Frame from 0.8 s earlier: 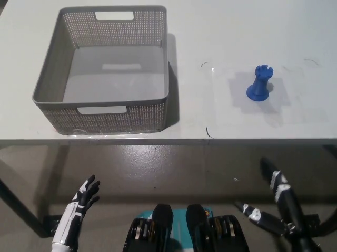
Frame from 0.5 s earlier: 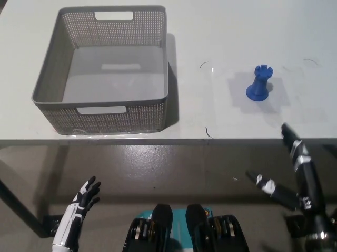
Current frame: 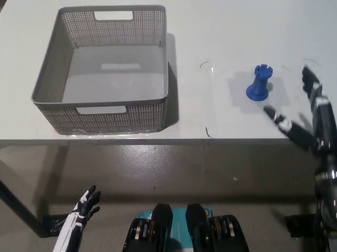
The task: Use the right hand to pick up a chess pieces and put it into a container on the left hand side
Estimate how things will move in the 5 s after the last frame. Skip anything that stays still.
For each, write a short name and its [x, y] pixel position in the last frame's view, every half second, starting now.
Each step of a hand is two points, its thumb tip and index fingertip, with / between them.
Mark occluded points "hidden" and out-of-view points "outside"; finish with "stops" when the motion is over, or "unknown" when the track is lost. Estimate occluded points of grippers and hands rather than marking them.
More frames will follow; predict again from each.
blue rook chess piece: [260, 84] [260, 84] [255, 83] [254, 83] [254, 83] [249, 82] [249, 82] [267, 93] [268, 86] [234, 17] [163, 35]
left robot hand: [99, 208]/[95, 186] [100, 209]/[96, 187] [100, 212]/[96, 190] [100, 211]/[96, 190] [101, 208]/[96, 186] [101, 206]/[96, 184] [101, 202]/[97, 181] [102, 197]/[97, 176] stops
right robot hand: [265, 108]/[305, 67] [255, 86]/[287, 62] [251, 76]/[280, 62] [251, 74]/[279, 60] [246, 72]/[274, 59] [226, 75]/[253, 60] [227, 79]/[254, 60] [256, 79]/[262, 65] [259, 69]/[263, 55] [222, 6]/[233, 0] [148, 23]/[149, 2]

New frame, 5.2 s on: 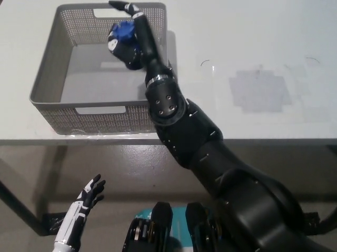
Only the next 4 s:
blue rook chess piece: [130, 44] [129, 56] [127, 91] [120, 87] [115, 78] [111, 71] [111, 70] [113, 72] [113, 74]
left robot hand: [103, 196]/[100, 175] [104, 193]/[101, 172] [105, 194]/[102, 173] [105, 197]/[104, 176] [105, 198]/[103, 177] [104, 200]/[102, 178] [102, 202]/[99, 181] [100, 206]/[97, 185] [99, 207]/[96, 185]
right robot hand: [113, 30]/[110, 3] [110, 44]/[112, 14] [95, 65]/[112, 18] [97, 31]/[126, 2] [140, 25]/[181, 0] [210, 87]/[255, 31] [242, 152]/[283, 93] [234, 196]/[267, 144] [230, 218]/[261, 169]

